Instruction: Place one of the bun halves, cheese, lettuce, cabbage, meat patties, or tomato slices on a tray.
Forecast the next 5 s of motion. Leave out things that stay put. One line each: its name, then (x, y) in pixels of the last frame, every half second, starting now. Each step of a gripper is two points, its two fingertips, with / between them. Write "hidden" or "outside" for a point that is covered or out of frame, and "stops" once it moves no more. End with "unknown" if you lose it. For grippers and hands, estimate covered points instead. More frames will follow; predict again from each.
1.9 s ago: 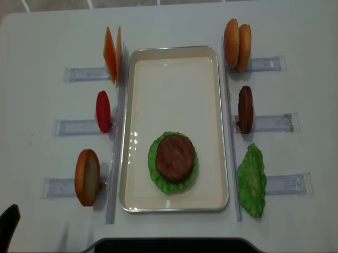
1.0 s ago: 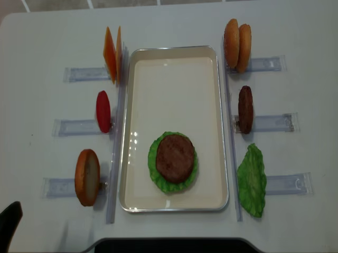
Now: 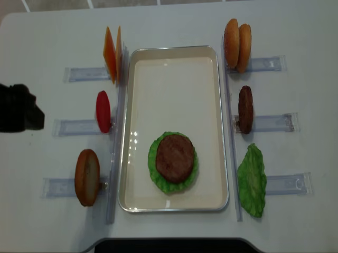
orange cheese slice: (119, 55) (119, 55) (119, 55) (119, 55) (119, 55) (119, 55) (119, 55) (119, 55) (119, 55) (117, 56) (115, 44)
black gripper: (22, 128)/(42, 125) (26, 47)/(56, 42) (52, 34)/(80, 30) (78, 21)/(104, 18) (96, 21)/(119, 19) (104, 35)/(126, 35) (109, 44)/(130, 45) (108, 49)/(130, 51) (111, 52)/(127, 54) (113, 50)/(118, 52) (111, 37)/(116, 38)

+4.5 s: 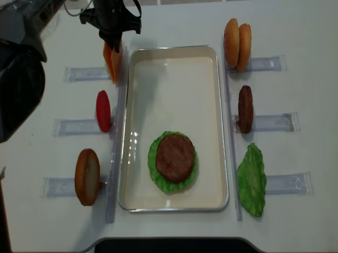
orange cheese slice: (117, 56) (115, 43) (113, 31) (125, 48) (148, 85) (170, 122) (182, 147) (181, 145) (178, 147) (175, 148) (173, 150)
black gripper: (113, 50)/(118, 52) (111, 36)/(116, 37) (110, 23)/(113, 22) (122, 41)/(125, 39) (143, 80)/(147, 77) (164, 118)/(168, 115) (176, 144)/(180, 141) (175, 142)/(179, 140) (171, 144)/(175, 142) (167, 146)/(170, 144) (163, 147)/(172, 143)

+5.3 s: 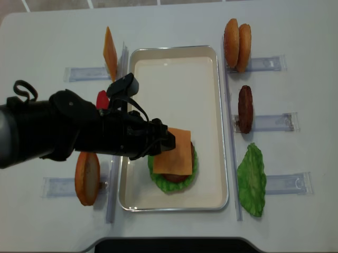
black gripper: (160, 148)/(175, 142) (159, 151)/(173, 146) (156, 155)/(170, 152) (140, 153)/(151, 154) (118, 143)/(130, 146) (82, 122)/(97, 125) (30, 100)/(38, 101) (0, 112)/(6, 109) (0, 151)/(14, 149) (0, 179)/(17, 185) (1, 194)/(29, 205)

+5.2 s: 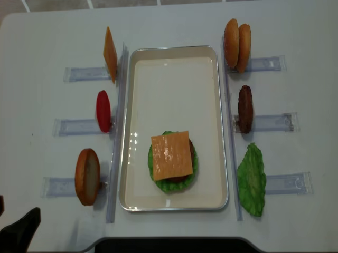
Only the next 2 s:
black gripper: (2, 197)/(38, 209) (8, 196)/(43, 213) (0, 192)/(28, 208) (0, 191)/(25, 206) (0, 190)/(23, 206)

